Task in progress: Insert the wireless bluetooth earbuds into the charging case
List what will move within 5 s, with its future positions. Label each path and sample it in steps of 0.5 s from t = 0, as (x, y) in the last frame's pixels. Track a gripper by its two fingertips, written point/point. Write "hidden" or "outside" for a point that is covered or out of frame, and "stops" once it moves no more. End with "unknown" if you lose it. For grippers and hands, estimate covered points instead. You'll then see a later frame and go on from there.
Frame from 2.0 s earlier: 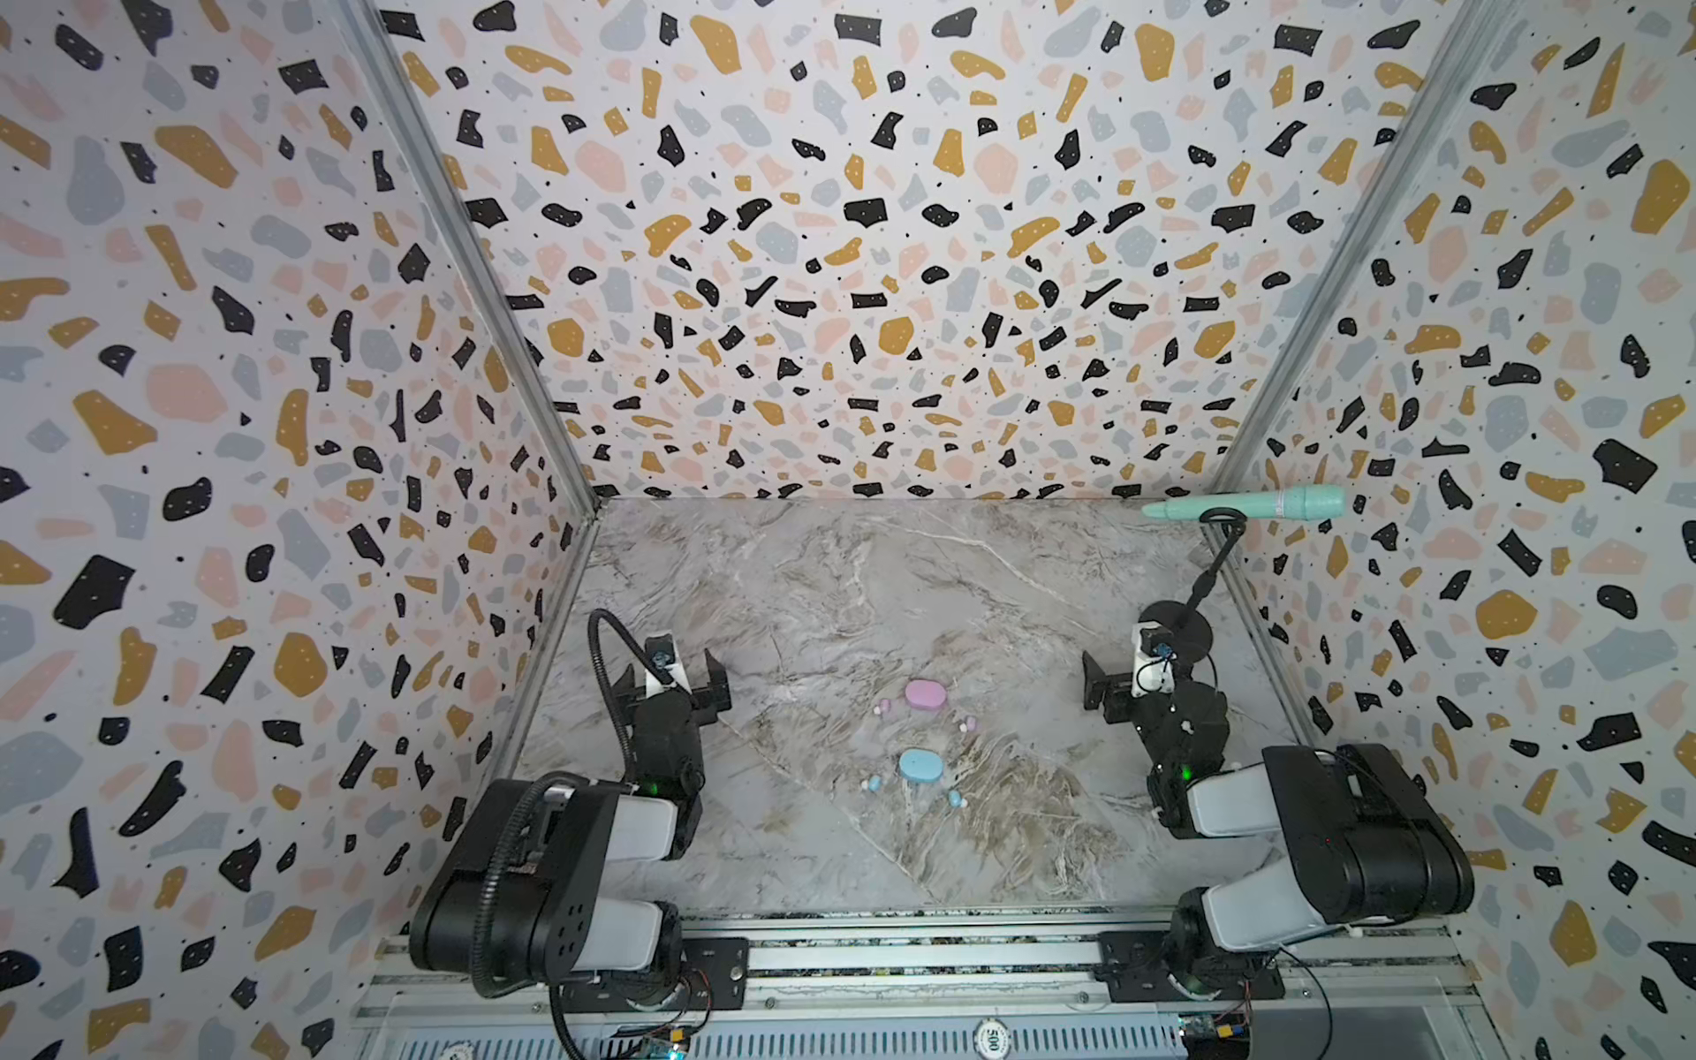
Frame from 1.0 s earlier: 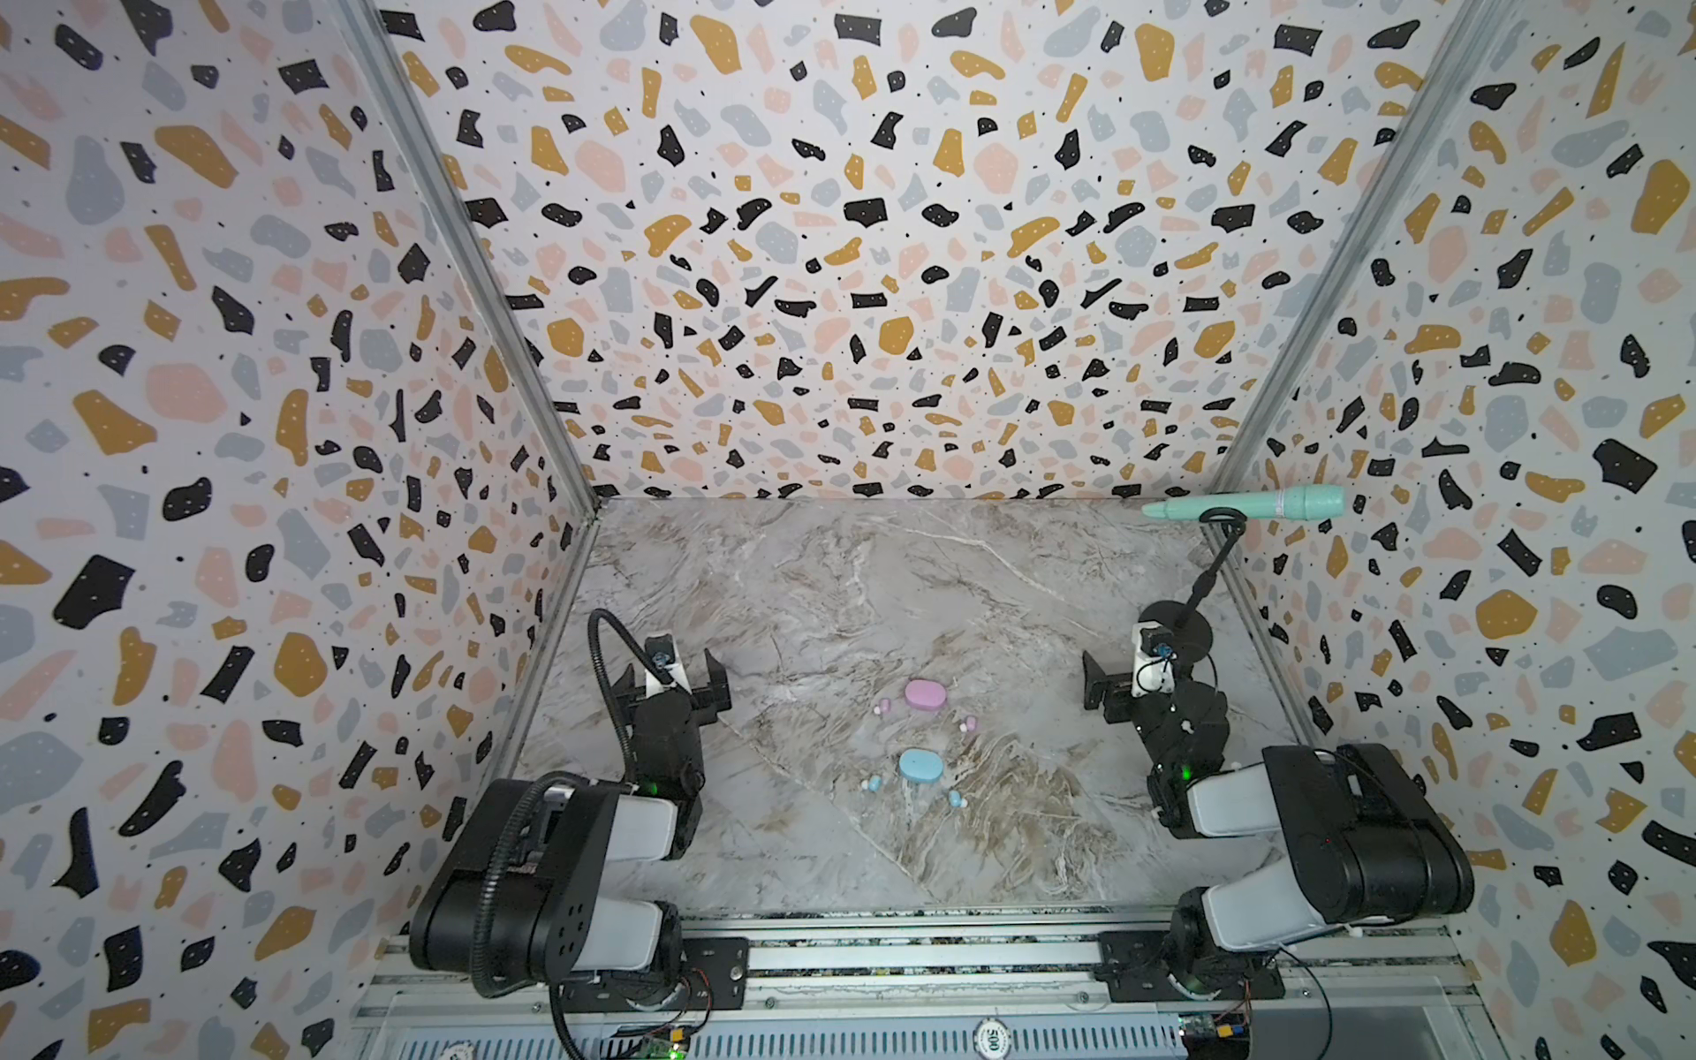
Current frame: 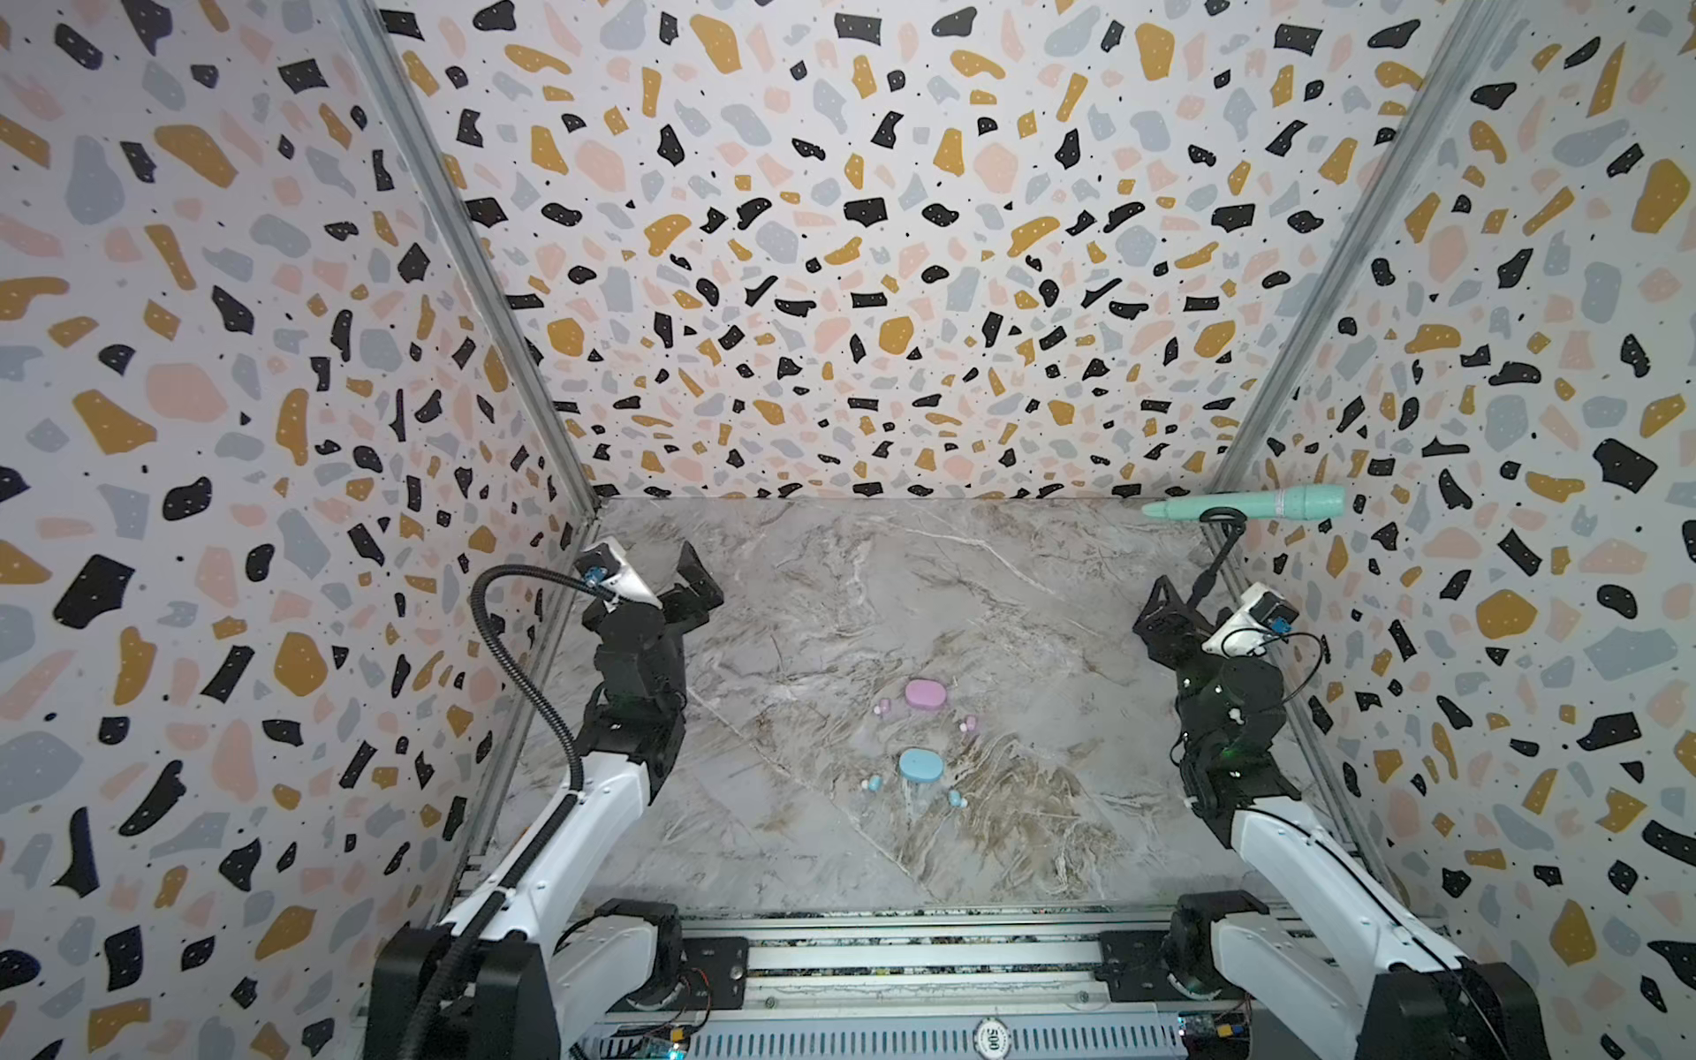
robot's left gripper: (617, 577)/(683, 547) (664, 606)/(720, 570) (685, 644)/(754, 622) (688, 669)/(761, 655) (691, 668)/(764, 656) (695, 667)/(768, 657) (697, 668)/(770, 658) (703, 670)/(776, 661) stops
robot's right gripper: (1164, 584)/(1219, 611) (1092, 584)/(1137, 606) (1008, 602)/(1065, 612) (950, 658)/(1011, 663) (900, 679)/(961, 689) (882, 709)/(945, 719) (881, 742)/(937, 753) (881, 751)/(937, 763) (888, 765)/(940, 775) stops

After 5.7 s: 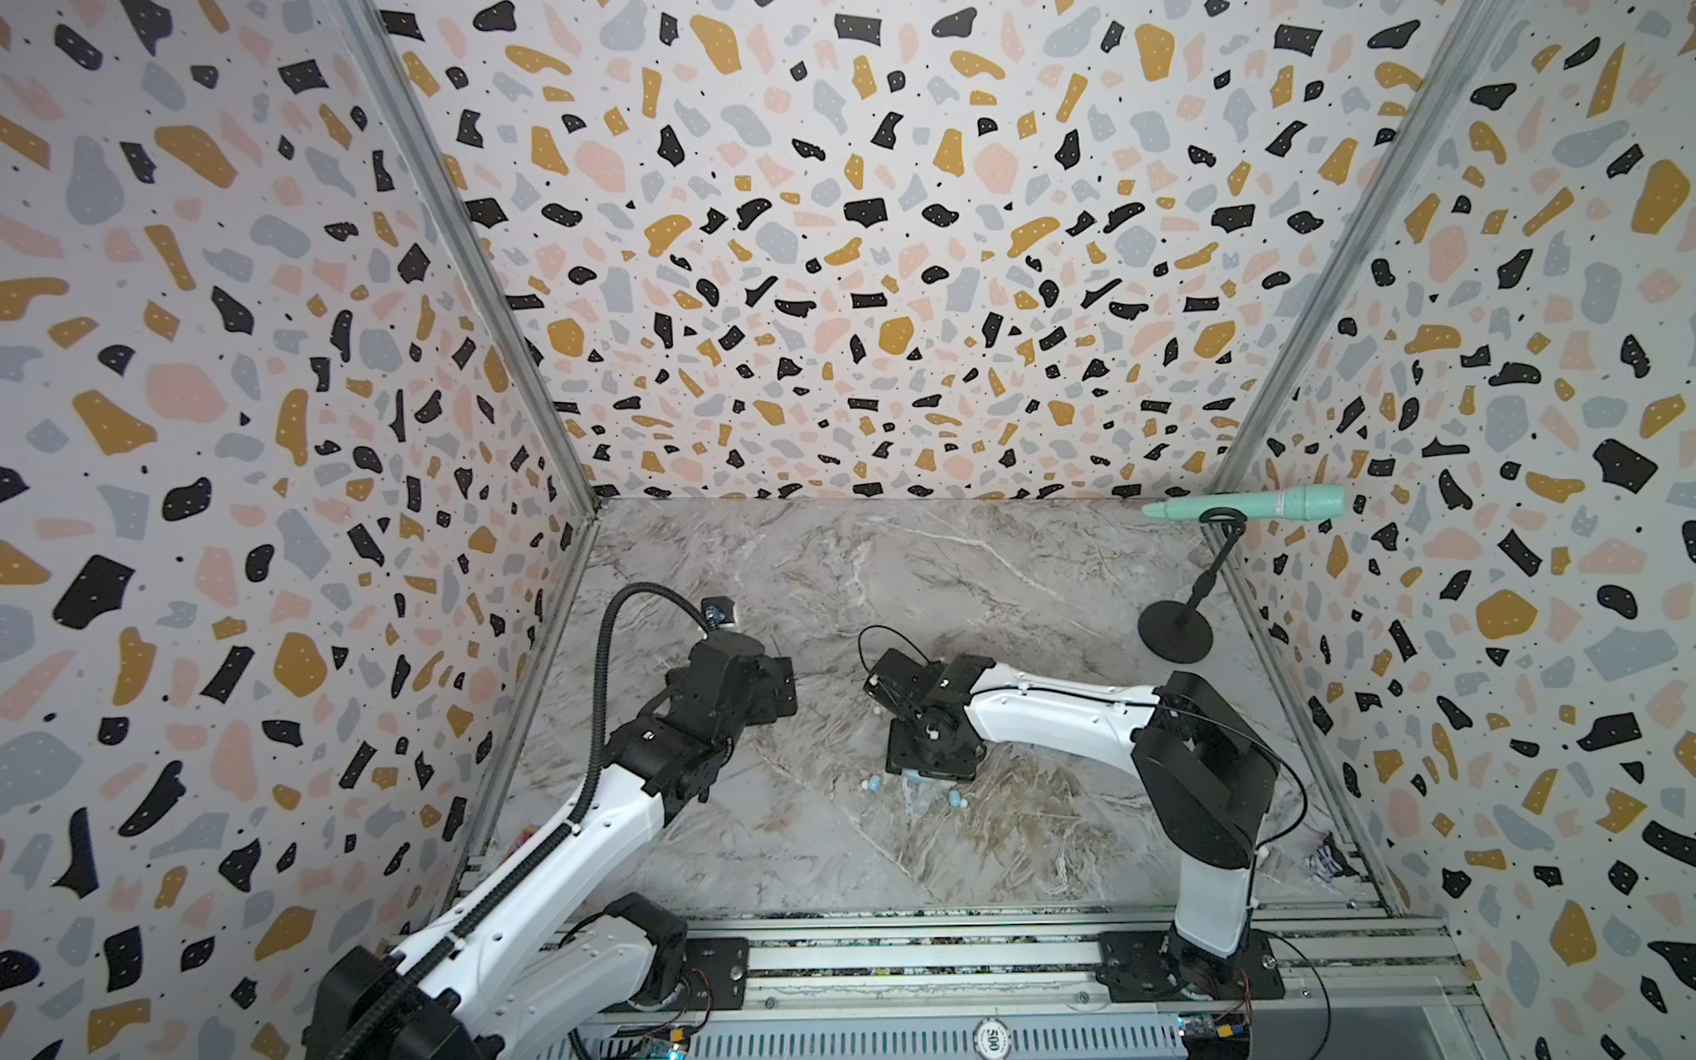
blue earbud charging case: (920, 763) hidden hidden hidden (925, 665) (914, 670) (898, 687) (888, 706) (883, 717) stops
robot's left gripper: (710, 673)/(781, 665) (710, 673)/(782, 666) (714, 670)/(785, 665) (720, 653)/(793, 659) (796, 654)/(855, 703) (836, 663)/(881, 724) (846, 666)/(888, 728) (858, 680)/(892, 739) (862, 686)/(890, 736) stops
robot's right gripper: (893, 761)/(938, 771) (897, 764)/(937, 772) (900, 752)/(939, 758) (904, 678)/(941, 678) (915, 662)/(946, 654) (903, 680)/(928, 666) (885, 706)/(902, 689) (880, 718)/(895, 699) (876, 727)/(890, 707) stops

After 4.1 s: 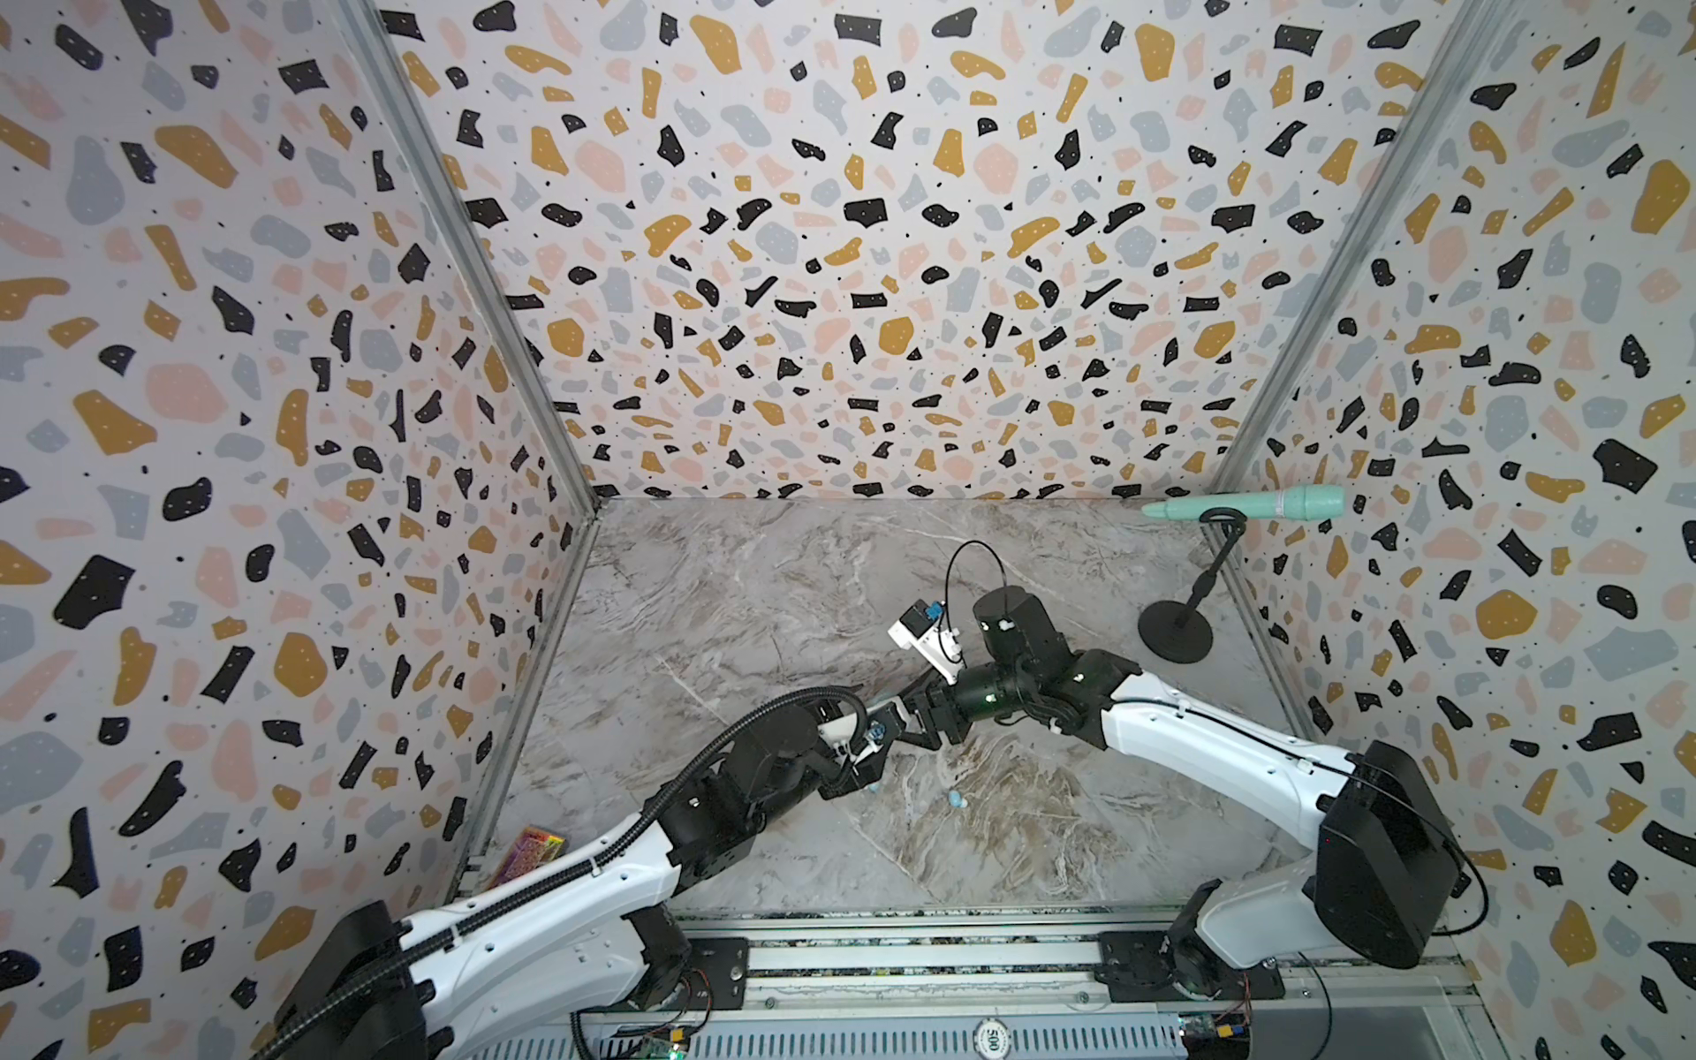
blue earbud charging case: (882, 718) (880, 721) (880, 721) (880, 721) (880, 721) (880, 721) (880, 721) (880, 721) (882, 729) (892, 750) (898, 766)
robot's left gripper: (863, 687)/(890, 735) (866, 691)/(889, 734) (868, 694)/(890, 734) (872, 697)/(890, 734) (874, 702)/(888, 730) (871, 700)/(886, 727) (871, 700)/(886, 727) (872, 699)/(886, 727) (875, 710)/(889, 740) (893, 725)/(909, 754) (903, 766)/(914, 797)
robot's right gripper: (875, 729)/(889, 709) (874, 733)/(889, 713) (873, 735)/(887, 715) (873, 736)/(887, 716) (872, 735)/(886, 715) (871, 735)/(885, 714) (871, 735)/(885, 714) (870, 737)/(890, 709) (898, 710)/(918, 670) (916, 735)/(931, 676) (939, 801)/(945, 730)

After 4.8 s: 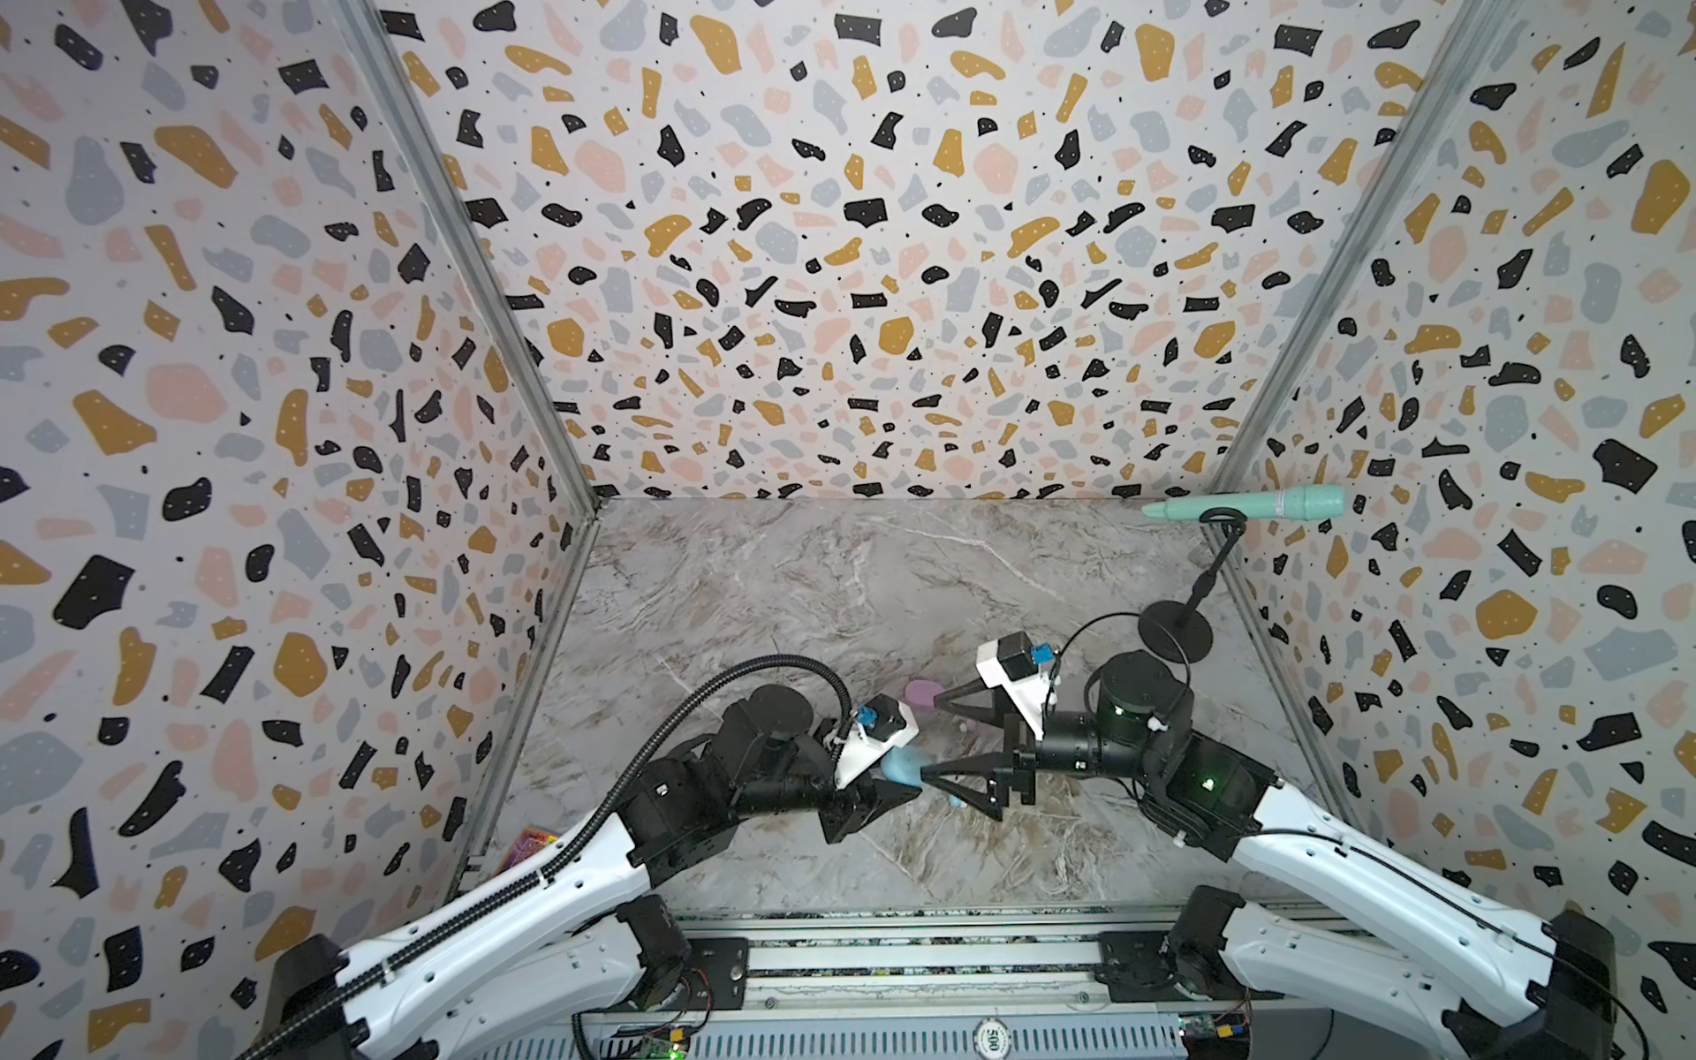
robot's right gripper: (930, 775)/(939, 708) (922, 816)/(932, 743) (912, 813)/(927, 743) (910, 806)/(929, 738) (911, 797)/(934, 732) (911, 795)/(936, 731) (916, 774)/(945, 715) (917, 765)/(948, 711) (911, 765)/(928, 725) (909, 766)/(918, 741) (908, 767)/(912, 752)

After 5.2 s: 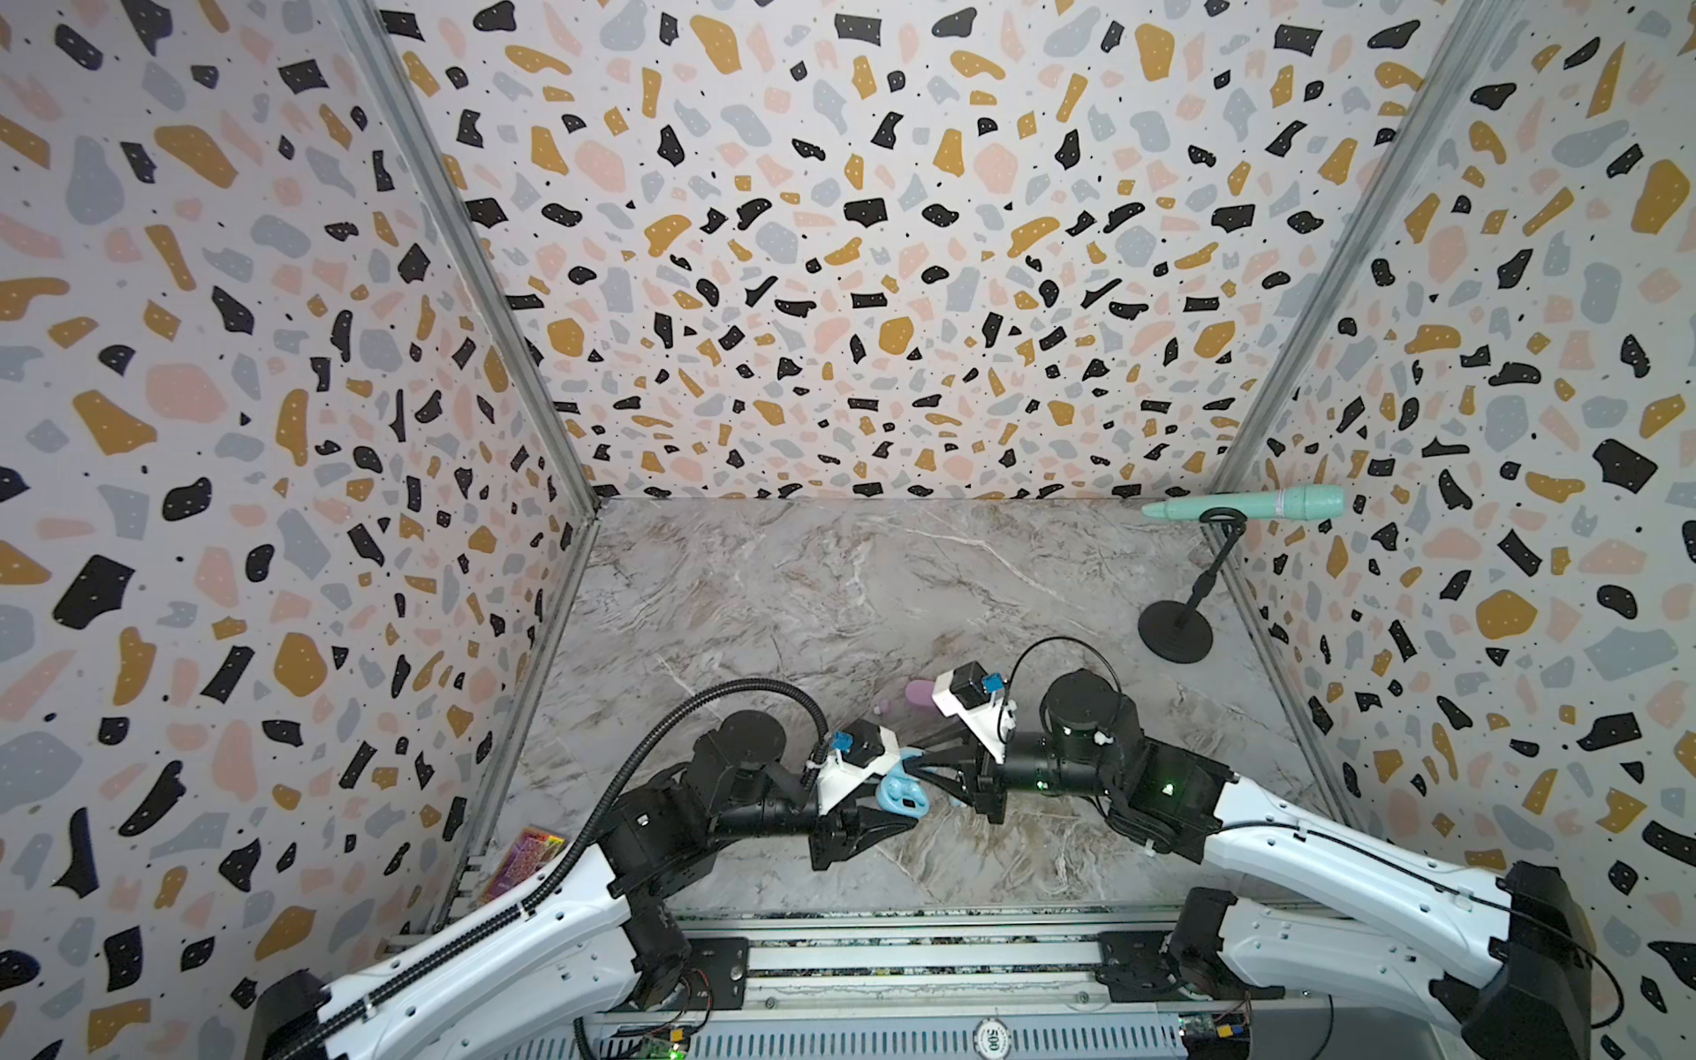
blue earbud charging case: (898, 787) (900, 787) (904, 780) (916, 763) (933, 740) (942, 730) (937, 740) (933, 750) (936, 747) (930, 750) (925, 757)
robot's left gripper: (906, 789)/(914, 822) (907, 789)/(914, 821) (904, 772)/(918, 821) (893, 757)/(915, 840) (811, 707)/(854, 792) (705, 670)/(785, 677) stops
robot's right gripper: (908, 767)/(911, 754) (908, 767)/(910, 759) (912, 764)/(914, 758) (924, 734)/(927, 729) (953, 695)/(957, 690) (944, 720)/(947, 715) (934, 729)/(936, 723) (929, 731)/(931, 726) (932, 726)/(933, 721) (927, 730)/(928, 724) (919, 737)/(921, 732)

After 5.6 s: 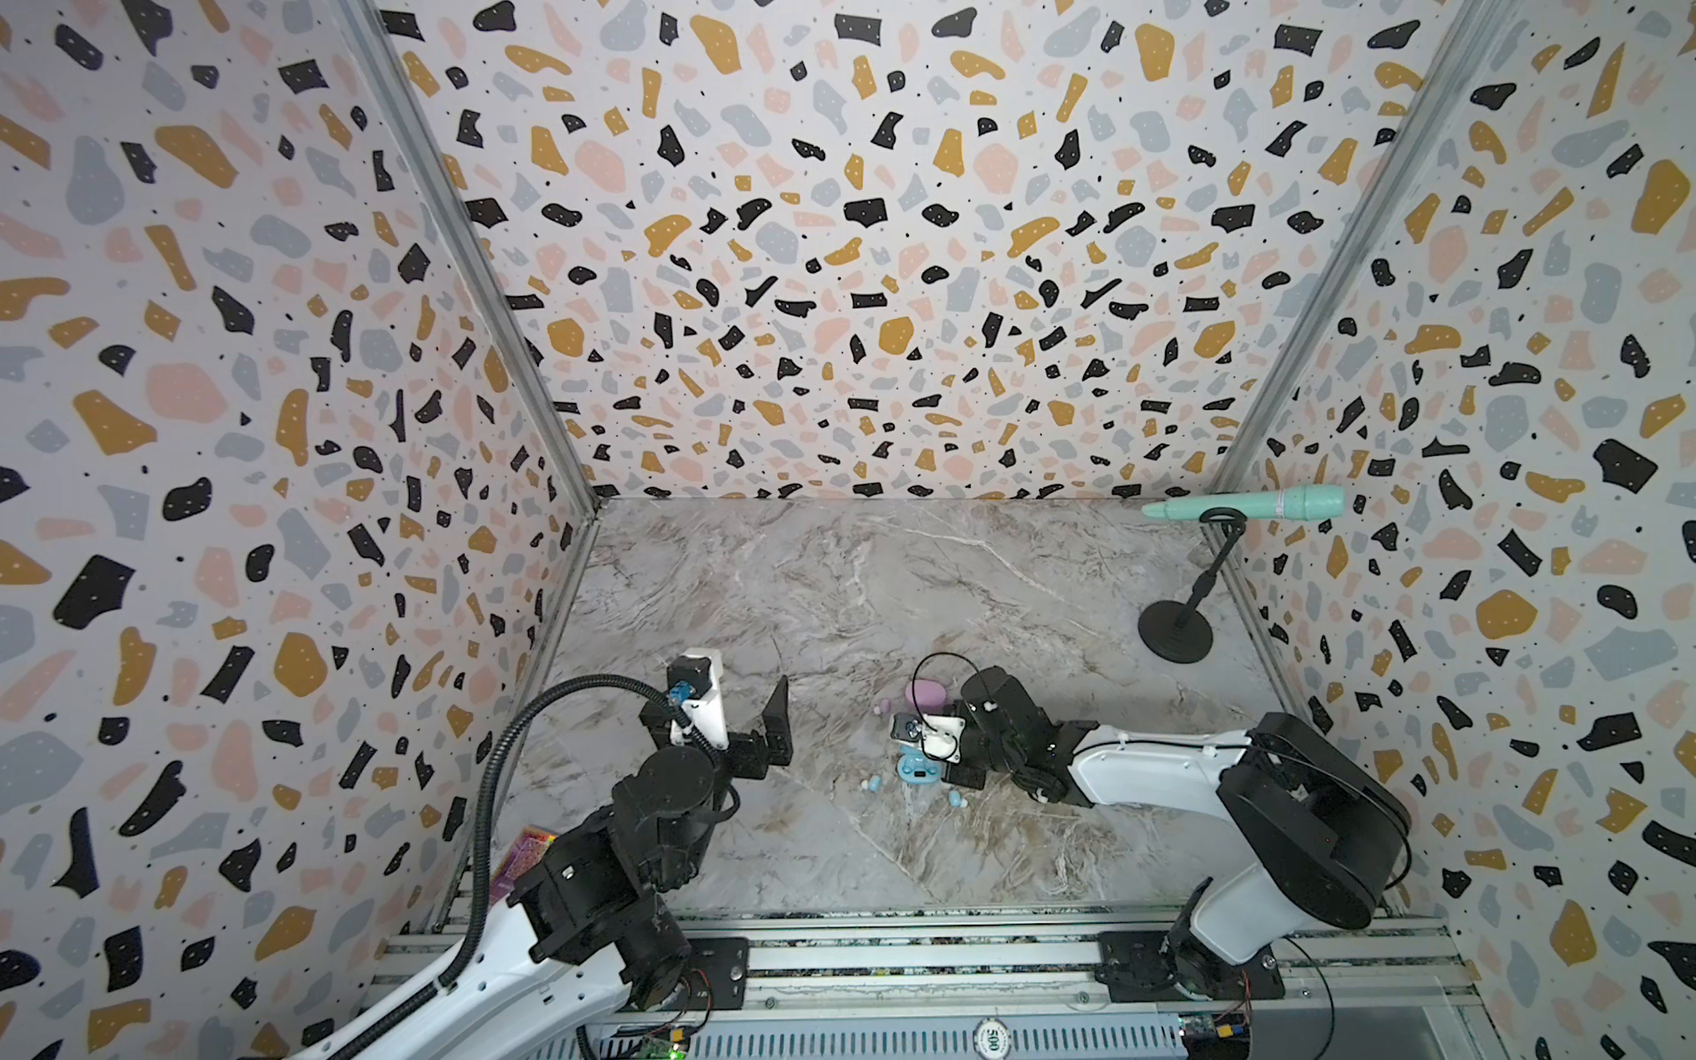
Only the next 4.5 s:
robot's right gripper: (915, 742)/(916, 737) (914, 742)/(915, 737) (913, 744)/(914, 739) (912, 746)/(913, 741) (912, 748)/(913, 743) (911, 754)/(914, 738) (911, 753)/(915, 736) (911, 746)/(915, 728) (909, 733)/(915, 713) (928, 720)/(971, 658)

